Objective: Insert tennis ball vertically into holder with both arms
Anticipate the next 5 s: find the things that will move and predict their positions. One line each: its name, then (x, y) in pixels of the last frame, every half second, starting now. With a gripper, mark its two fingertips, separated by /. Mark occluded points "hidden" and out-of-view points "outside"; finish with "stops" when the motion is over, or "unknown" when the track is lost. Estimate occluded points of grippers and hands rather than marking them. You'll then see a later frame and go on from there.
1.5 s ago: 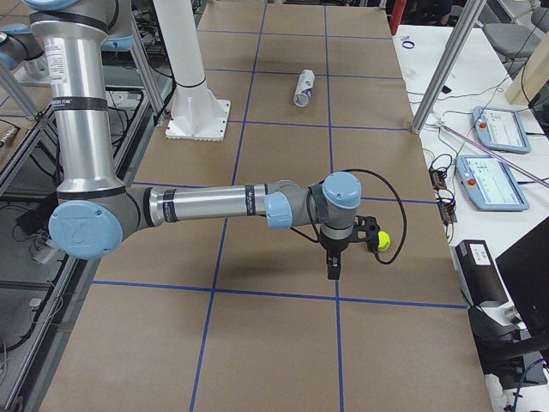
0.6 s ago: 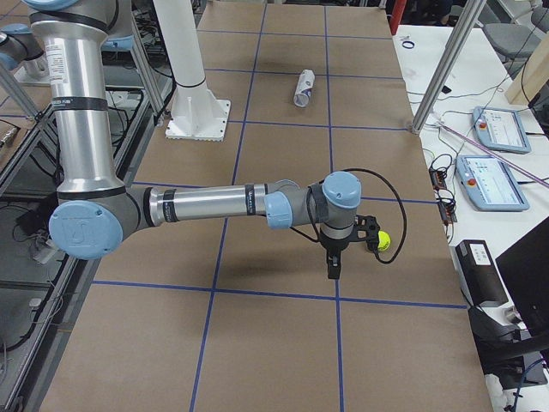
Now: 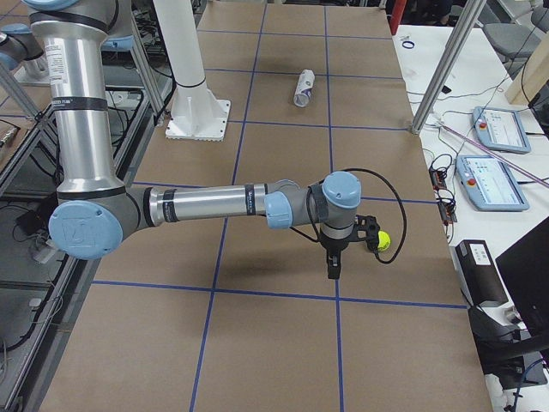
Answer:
robot's left gripper: outside (335, 2)/(328, 8) (346, 21)/(333, 26) (353, 38)/(337, 42) (336, 66)/(318, 69) (324, 81)/(305, 82) (316, 89)/(299, 89) (312, 95)/(295, 95) (310, 99)/(292, 99) (308, 101)/(291, 101) (308, 103)/(291, 103)

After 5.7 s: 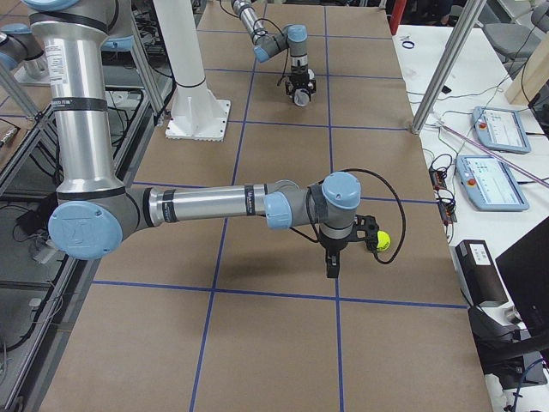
white tennis ball can: (305, 88) (308, 83) (312, 78) (316, 75) (322, 78) (313, 89) (308, 94) (305, 98) (301, 101) (299, 104) (298, 105)
robot's left gripper: (308, 103)/(293, 104) (308, 96)/(293, 98) (316, 83)/(300, 87) (329, 66)/(314, 70) (338, 59)/(323, 60) (328, 72)/(314, 71) (314, 85)/(299, 85) (311, 86)/(295, 87) (313, 88)/(298, 90) stops

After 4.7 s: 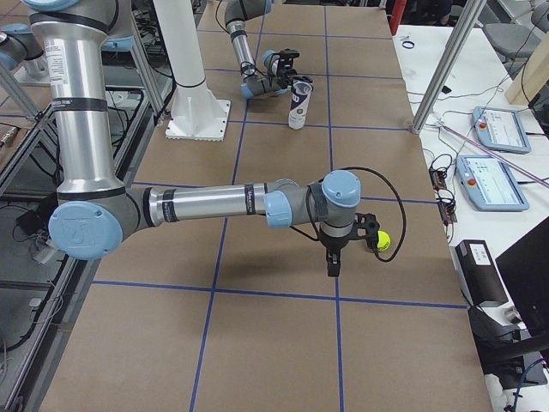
robot's left gripper: (311, 91)/(295, 93) (313, 88)/(296, 90) (315, 86)/(298, 88) (317, 80)/(300, 83) (314, 73)/(296, 76) (309, 69)/(291, 72) (308, 76)/(290, 79) (303, 85)/(285, 88) (302, 91)/(283, 93) (303, 93)/(285, 96) (305, 96)/(286, 99)

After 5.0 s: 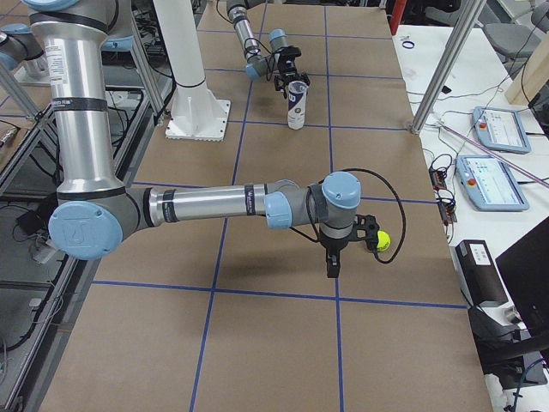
yellow tennis ball: hidden hidden hidden hidden (293, 213) (293, 213) (293, 213) (293, 213) (293, 209) (293, 205) (293, 201)
robot's right gripper: (330, 246)/(331, 274) (330, 246)/(331, 274) (330, 246)/(331, 274) (330, 244)/(331, 272) (326, 213)/(325, 238) (313, 190)/(312, 211) (302, 193)/(302, 214) (298, 196)/(298, 216) (297, 203)/(297, 223) (294, 206)/(294, 223) (295, 198)/(295, 212)

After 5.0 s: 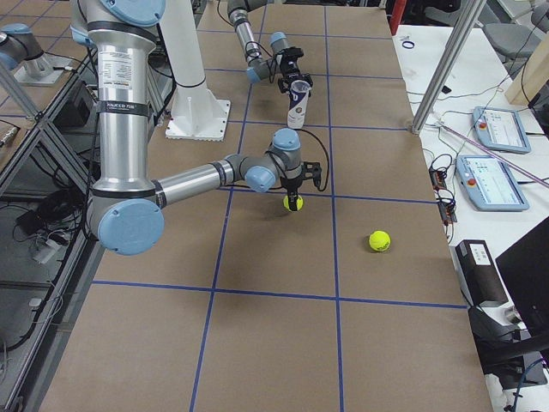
yellow tennis ball: (293, 202) (301, 163) (309, 110) (310, 82) (308, 65) (303, 72) (299, 77) hidden hidden hidden hidden
robot's right gripper: (295, 198)/(295, 212) (304, 155)/(303, 168) (312, 107)/(310, 120) (313, 75)/(309, 88) (311, 62)/(306, 73) (302, 71)/(298, 81) (302, 75)/(298, 85) (304, 72)/(299, 86) (304, 71)/(298, 85) (315, 82)/(313, 96) (339, 110)/(343, 127)

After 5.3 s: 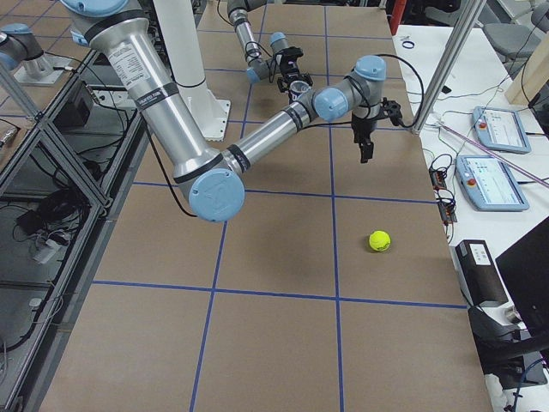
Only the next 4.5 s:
yellow tennis ball: (379, 241) (379, 241) (379, 241) (379, 241) (379, 240) (380, 238) (377, 228) (360, 174) (343, 121) (333, 88)
robot's right gripper: (353, 136)/(359, 154) (373, 186)/(382, 207) (374, 208)/(383, 229) (376, 222)/(386, 243) (376, 226)/(385, 246) (373, 233)/(382, 249) (378, 222)/(384, 236) (375, 170)/(377, 185) (351, 114)/(349, 128) (327, 81)/(323, 94)

